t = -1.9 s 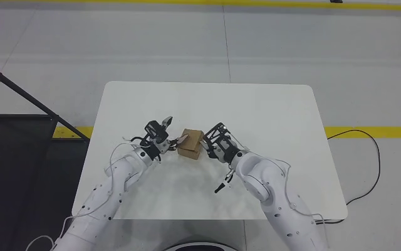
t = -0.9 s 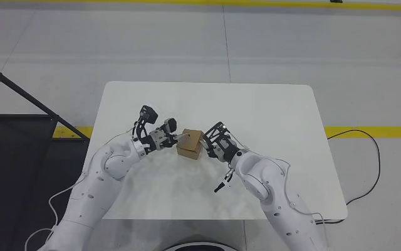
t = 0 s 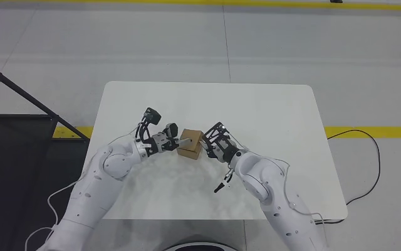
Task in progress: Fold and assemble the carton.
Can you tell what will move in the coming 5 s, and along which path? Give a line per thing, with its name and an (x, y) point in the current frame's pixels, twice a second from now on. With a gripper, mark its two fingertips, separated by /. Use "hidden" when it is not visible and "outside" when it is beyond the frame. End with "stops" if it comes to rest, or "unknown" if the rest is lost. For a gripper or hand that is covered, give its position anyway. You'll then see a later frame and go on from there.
robot's left gripper: (175, 126)/(191, 142) (180, 130)/(191, 140) (183, 131)/(191, 139) (183, 131)/(191, 139) (184, 132)/(193, 140) stops

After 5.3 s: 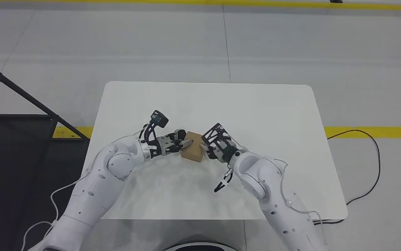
robot's left gripper: (186, 134)/(193, 141) (186, 133)/(194, 141) (178, 127)/(192, 142) (187, 126)/(203, 143) (198, 124)/(213, 142) (192, 115)/(207, 131) (173, 116)/(187, 135) (169, 123)/(182, 147) (169, 120)/(186, 148) (173, 122)/(189, 152) (176, 123)/(190, 155)
robot's right gripper: (198, 147)/(217, 131) (198, 145)/(218, 129) (207, 150)/(230, 133) (215, 153)/(240, 136) (208, 161)/(234, 139) (204, 162)/(229, 139) (197, 158)/(222, 135) (193, 152)/(217, 131) (198, 146)/(226, 127) (206, 148)/(233, 130) (204, 148)/(232, 129)

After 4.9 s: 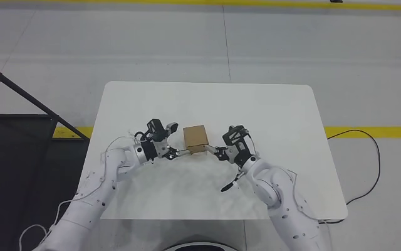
small brown cardboard carton: (196, 139) (196, 139) (197, 139) (197, 138) (197, 133) (197, 127) (199, 125) (205, 114) (205, 106) (208, 93) (212, 82)
robot's left gripper: (176, 123)/(191, 155) (178, 123)/(192, 155) (184, 122)/(197, 153) (187, 124)/(197, 155) (191, 127)/(198, 149) (189, 118)/(198, 140) (191, 118)/(200, 140) (196, 104)/(205, 126) (197, 99)/(203, 121) (201, 90)/(205, 112) (208, 74)/(204, 97)
robot's right gripper: (203, 148)/(231, 129) (205, 148)/(233, 129) (205, 148)/(233, 129) (205, 149)/(233, 129) (207, 149)/(234, 130) (212, 148)/(239, 130) (208, 148)/(236, 130) (211, 144)/(239, 128) (220, 150)/(250, 131) stops

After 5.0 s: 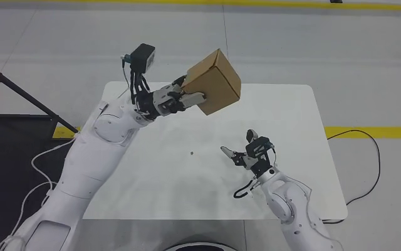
small brown cardboard carton: (212, 82) (190, 81) (185, 80) (188, 82) (193, 82) (193, 81) (188, 93) (189, 113) (192, 131) (192, 139) (190, 142)
robot's left gripper: (208, 74)/(204, 97) (196, 72)/(172, 98) (191, 71)/(164, 100) (179, 61)/(180, 121) (176, 57)/(190, 120) (179, 57)/(197, 109) (175, 81)/(186, 114) (179, 91)/(188, 122) (185, 119)/(190, 144) (188, 127)/(190, 150) (186, 123)/(187, 156)

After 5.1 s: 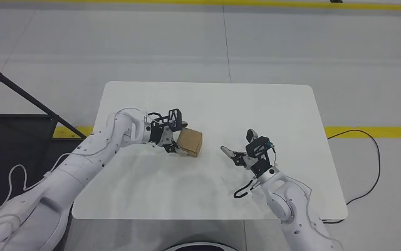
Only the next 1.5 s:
robot's left gripper: (186, 123)/(187, 157) (181, 116)/(183, 152) (161, 100)/(172, 134) (145, 93)/(165, 120)
robot's right gripper: (220, 150)/(250, 131) (224, 147)/(254, 130) (239, 138)/(274, 126) (242, 134)/(277, 124)

